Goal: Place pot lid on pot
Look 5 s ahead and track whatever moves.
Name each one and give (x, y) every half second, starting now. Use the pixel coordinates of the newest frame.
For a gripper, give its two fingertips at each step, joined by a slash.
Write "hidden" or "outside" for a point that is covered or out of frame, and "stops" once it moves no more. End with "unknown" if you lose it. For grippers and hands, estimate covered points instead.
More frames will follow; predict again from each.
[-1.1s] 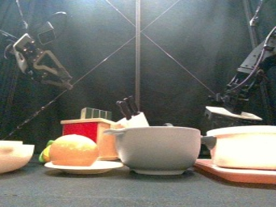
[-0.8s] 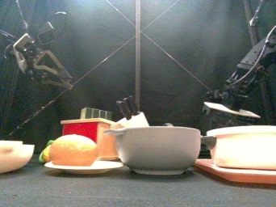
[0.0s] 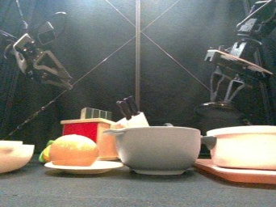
dark glass pot lid: (218, 109) (235, 114) (245, 119) (245, 123) (245, 127) (244, 127) (243, 126) (245, 126) (247, 128) stops
right gripper: (213, 102)/(224, 103) (225, 104)/(236, 105) (233, 109)/(245, 109) (233, 114)/(245, 115) (233, 119)/(244, 120) (233, 119)/(243, 119) (232, 118)/(243, 119) (233, 118)/(244, 119) (235, 120)/(245, 120) (235, 121)/(246, 122) (235, 122)/(246, 122)

